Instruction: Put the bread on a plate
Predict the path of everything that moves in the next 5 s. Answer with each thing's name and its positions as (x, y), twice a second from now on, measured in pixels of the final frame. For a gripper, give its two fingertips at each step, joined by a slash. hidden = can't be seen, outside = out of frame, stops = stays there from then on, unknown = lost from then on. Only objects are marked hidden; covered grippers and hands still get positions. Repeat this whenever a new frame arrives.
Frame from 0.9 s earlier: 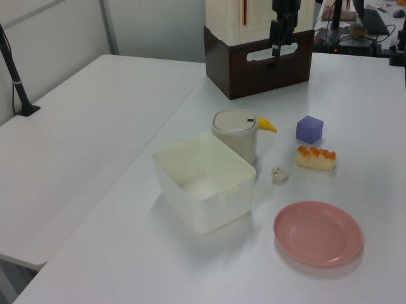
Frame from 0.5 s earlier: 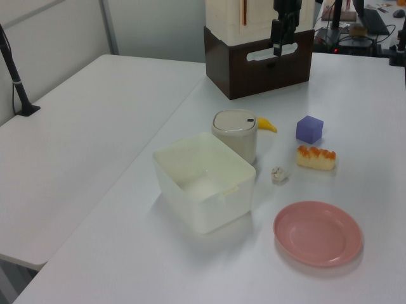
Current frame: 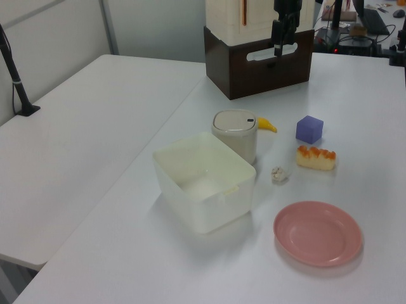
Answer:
toy bread loaf: (316, 158) (316, 158) (316, 158) (316, 158) (316, 158) (316, 158) (315, 158) (309, 151) (313, 158) (317, 191) (319, 215)
gripper: (290, 45)/(279, 56) (296, 46)/(289, 57) (304, 51)/(298, 61) (309, 65)/(306, 75) (312, 103)/(309, 116) (318, 130)/(315, 146) (320, 142)/(318, 158) (312, 149)/(310, 157) (315, 148)/(315, 156) (328, 184)/(327, 195) (313, 205)/(308, 230)

